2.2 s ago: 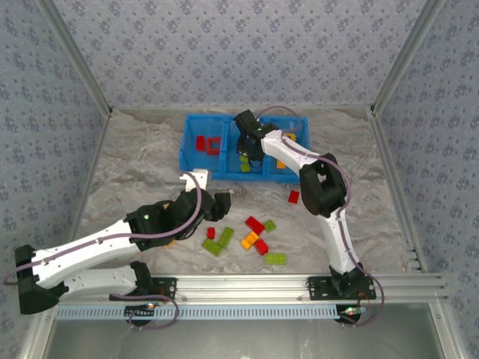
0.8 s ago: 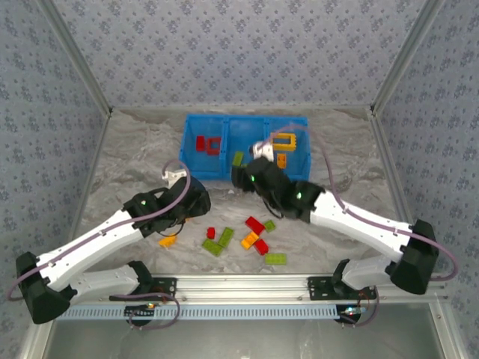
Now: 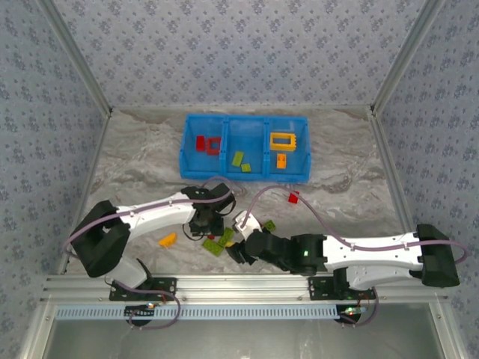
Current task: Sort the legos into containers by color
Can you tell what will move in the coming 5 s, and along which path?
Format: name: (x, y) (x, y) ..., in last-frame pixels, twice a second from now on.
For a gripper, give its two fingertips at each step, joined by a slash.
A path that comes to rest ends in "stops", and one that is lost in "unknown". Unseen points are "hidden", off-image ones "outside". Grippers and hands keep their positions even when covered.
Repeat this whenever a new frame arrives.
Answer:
small red rounded brick: (211, 233) hidden hidden hidden hidden (202, 156) stops
robot's left gripper: (203, 233)/(216, 232) (206, 233)/(212, 233) (196, 172)/(202, 171) (192, 149)/(198, 148) (192, 153)/(202, 152) (192, 125)/(209, 122) (191, 194)/(209, 198) (139, 214)/(155, 210) (131, 217)/(148, 211) (131, 217)/(148, 211) (166, 197)/(184, 196)
robot's right gripper: (229, 243)/(243, 229) (230, 241)/(244, 229) (232, 223)/(249, 211) (229, 201)/(247, 191) (237, 196)/(256, 187) (266, 185)/(286, 182) (251, 228)/(269, 220) (206, 237)/(225, 221) (178, 217)/(199, 205) (184, 216)/(196, 209) (207, 197)/(219, 191)

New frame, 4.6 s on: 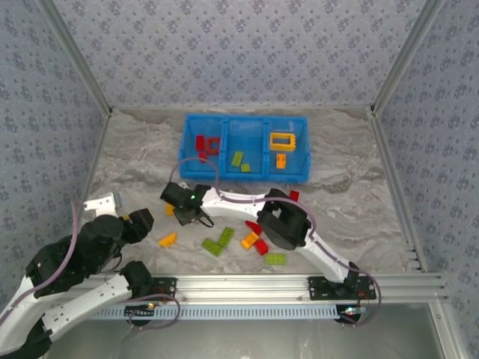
robot's left gripper: (132, 216)/(149, 211) (182, 192)/(200, 192) (233, 186)/(250, 189) (234, 185)/(251, 187) (271, 187)/(289, 195) (271, 193)/(289, 201) (257, 199)/(274, 201) (281, 198)/(299, 203) (284, 194)/(295, 197) (269, 196)/(276, 197) (198, 166)/(206, 164)
robot's right gripper: (185, 215)/(195, 209) (225, 178)/(238, 174) (286, 155)/(298, 155) (283, 147)/(294, 147) (277, 149)/(288, 150) (276, 144)/(292, 146) (294, 143)/(313, 145) (335, 202)/(353, 204) (329, 201)/(347, 202) (314, 197)/(334, 197) (236, 204)/(253, 193)

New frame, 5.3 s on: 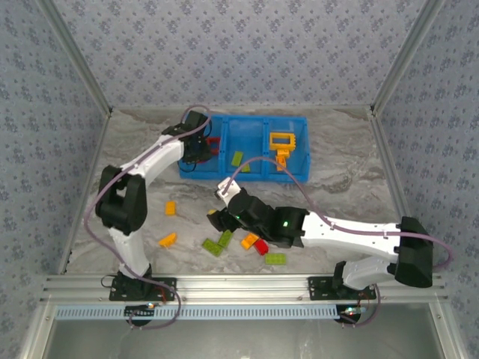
robot's left gripper: (198, 158)/(204, 156) (203, 157)/(214, 153) (192, 150)/(206, 145) (205, 193)/(221, 194) (209, 216)/(226, 219) (208, 218)/(224, 221) (203, 213)/(220, 214) (204, 213)/(222, 215) (219, 216)/(237, 213) (240, 229)/(254, 220) (244, 227)/(257, 216)
robot's right gripper: (212, 210)/(230, 196) (217, 202)/(236, 190) (267, 216)/(287, 210) (269, 234)/(287, 227) (267, 231)/(279, 227) (265, 216)/(273, 213) (239, 157)/(246, 156) (241, 158)/(255, 156) (245, 137)/(262, 135) (264, 195)/(280, 183) (260, 210)/(274, 196)

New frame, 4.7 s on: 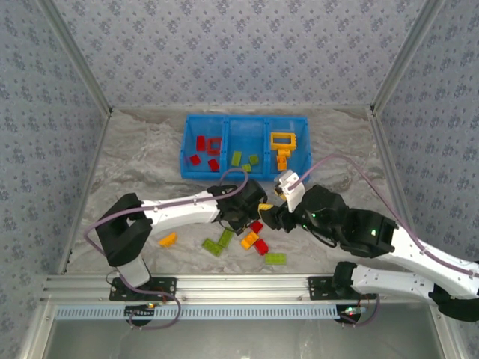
long red brick: (253, 224) (253, 224) (239, 205) (228, 191) hidden (203, 156) (204, 164) (204, 164) (204, 164) (204, 164) hidden
robot's left gripper: (246, 227)/(260, 216) (245, 228)/(257, 218) (250, 222)/(256, 216) (207, 177)/(213, 172) (192, 152)/(198, 149) (196, 152)/(208, 147) (163, 137)/(181, 128) (128, 201)/(145, 190) (128, 212)/(143, 202) (132, 212)/(148, 202) (166, 197)/(179, 190)
robot's right gripper: (261, 206)/(276, 192) (260, 211)/(274, 198) (260, 213)/(274, 200) (242, 211)/(257, 196) (205, 204)/(220, 189) (200, 202)/(216, 188) (174, 198)/(193, 190) (160, 206)/(181, 199) (166, 208)/(178, 204) (171, 208)/(178, 205) (226, 175)/(234, 173)

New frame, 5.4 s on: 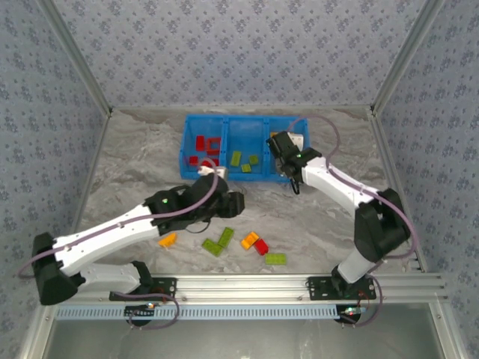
medium red brick: (260, 246) (260, 246) (261, 246) (262, 246) (262, 247) (258, 228) hidden hidden (198, 153) stops
robot's left gripper: (224, 200)/(240, 200) (236, 201)/(254, 201) (241, 230)/(259, 226) (243, 250)/(261, 240) (255, 254)/(269, 244) (262, 244)/(269, 239) (205, 173)/(212, 168) (194, 149)/(201, 147) (194, 153)/(205, 150) (183, 134)/(199, 128) (144, 179)/(161, 170)
robot's right gripper: (288, 165)/(296, 165) (288, 163)/(300, 164) (281, 144)/(299, 144) (285, 191)/(304, 185) (292, 205)/(309, 198) (293, 209)/(309, 201) (243, 226)/(255, 210) (214, 217)/(229, 203) (212, 215)/(229, 202) (207, 219)/(222, 204) (182, 247)/(184, 223)

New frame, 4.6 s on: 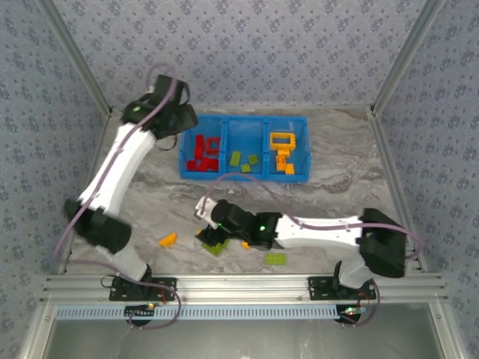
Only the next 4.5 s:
orange curved brick: (168, 240) (168, 240) (168, 239) (178, 226) (220, 181) hidden hidden (294, 156) hidden (294, 156)
robot's left gripper: (171, 127)/(189, 120) (145, 195)/(161, 185) (137, 212)/(152, 201) (140, 210)/(155, 200) (199, 195)/(212, 190) (246, 200)/(262, 200) (251, 213)/(267, 216) (235, 224)/(253, 228) (207, 235)/(225, 240) (217, 235)/(231, 239)
robot's right gripper: (199, 230)/(212, 211) (179, 246)/(180, 221) (169, 247)/(168, 232) (174, 240)/(174, 234) (247, 166)/(252, 162) (286, 148)/(291, 148) (289, 153)/(296, 153) (281, 142)/(296, 143) (264, 181)/(282, 177) (265, 208)/(279, 202)

